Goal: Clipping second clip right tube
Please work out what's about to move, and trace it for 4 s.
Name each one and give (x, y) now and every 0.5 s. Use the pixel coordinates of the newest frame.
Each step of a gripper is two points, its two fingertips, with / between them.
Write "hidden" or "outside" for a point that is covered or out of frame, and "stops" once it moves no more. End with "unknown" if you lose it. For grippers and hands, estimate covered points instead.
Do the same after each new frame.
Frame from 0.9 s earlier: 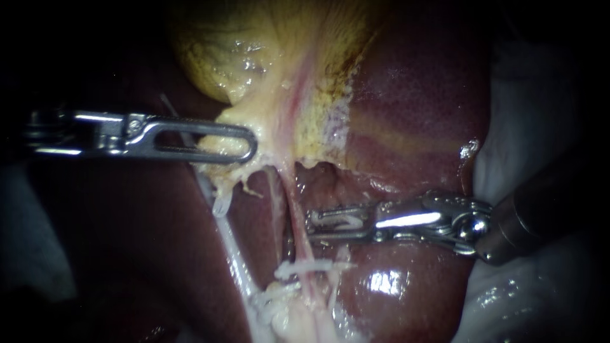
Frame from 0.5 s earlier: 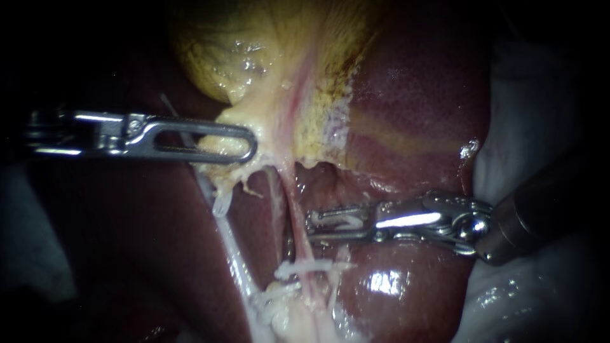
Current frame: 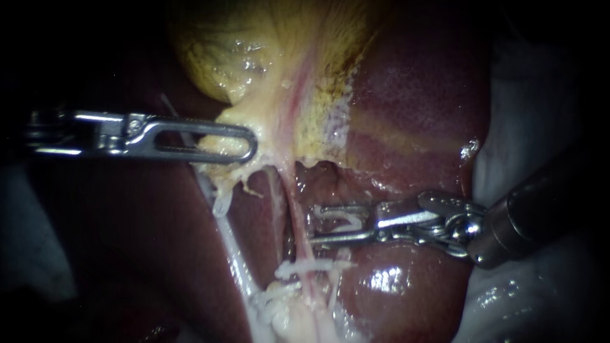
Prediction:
white surgical clip: (336, 224) (339, 223) (333, 231) (322, 239) (312, 244) (296, 255) (290, 261) stops
white surgical clip: (304, 268) (303, 268) (294, 270) (286, 272) (294, 274) (291, 281) (291, 283) (293, 282) (296, 279)
right gripper: (313, 211)/(309, 242) (317, 207)/(311, 241) (310, 215)/(302, 251) (298, 224)/(288, 261) (288, 228)/(279, 264) (271, 237)/(263, 279) (262, 246)/(257, 284) (259, 252)/(257, 278) (259, 254)/(260, 269)

